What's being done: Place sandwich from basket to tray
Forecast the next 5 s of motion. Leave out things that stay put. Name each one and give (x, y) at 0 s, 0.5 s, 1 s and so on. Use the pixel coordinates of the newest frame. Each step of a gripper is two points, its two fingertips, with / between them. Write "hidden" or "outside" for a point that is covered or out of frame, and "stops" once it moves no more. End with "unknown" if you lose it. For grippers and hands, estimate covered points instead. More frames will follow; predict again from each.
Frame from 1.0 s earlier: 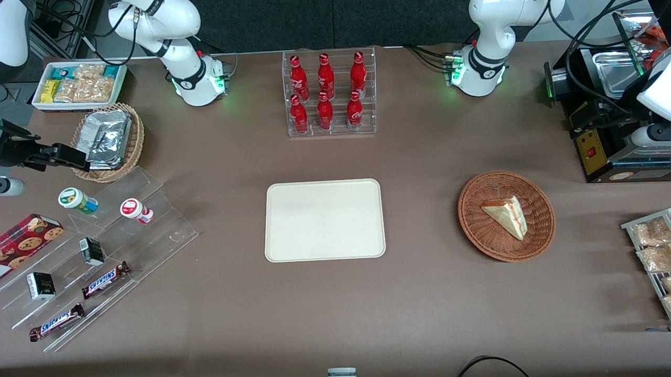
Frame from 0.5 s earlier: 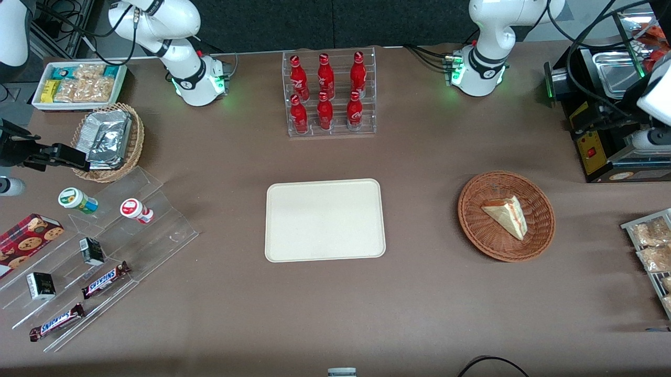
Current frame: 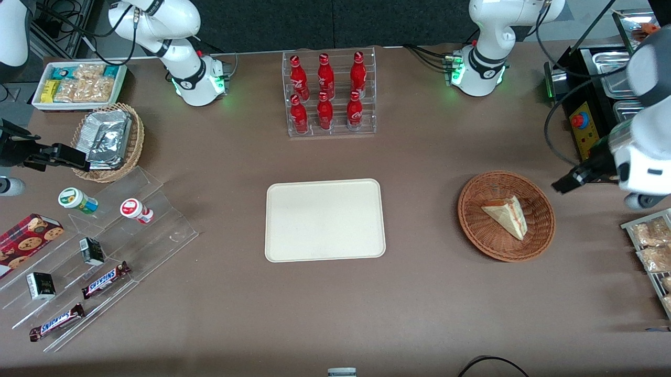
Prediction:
triangular sandwich: (507, 216) (507, 216) (507, 216) (507, 216) (507, 216) (507, 216) (508, 216) (514, 215) (485, 217) (438, 220) (394, 224)
gripper: (555, 189)/(582, 167) (537, 211)/(553, 185) (522, 213)/(534, 188) (515, 214)/(526, 190) (505, 216)/(516, 191) (502, 216)/(513, 192) (503, 210)/(507, 200) (509, 205)/(511, 201) (509, 197)/(512, 194) (451, 191)/(455, 188) (381, 200)/(386, 198)

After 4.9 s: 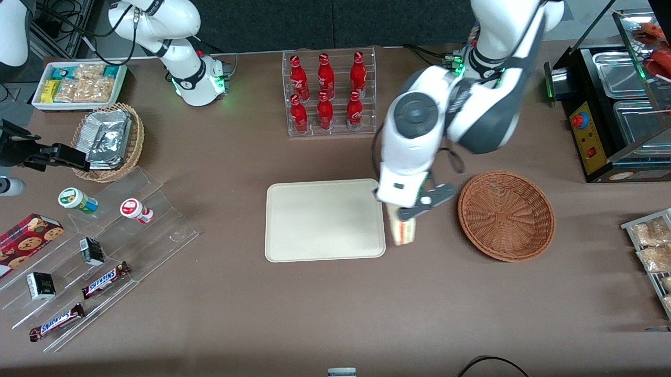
triangular sandwich: (402, 223) (367, 227) (347, 228) (339, 225) stops
gripper: (395, 198)/(399, 196) (354, 205)/(359, 204) (343, 209)/(347, 207) (337, 208)/(340, 206) (333, 206)/(337, 204) (331, 207)/(340, 204) (320, 209)/(347, 199) (342, 207)/(371, 191) (410, 200)/(442, 180) (503, 179)/(542, 162) (580, 158)/(623, 148)

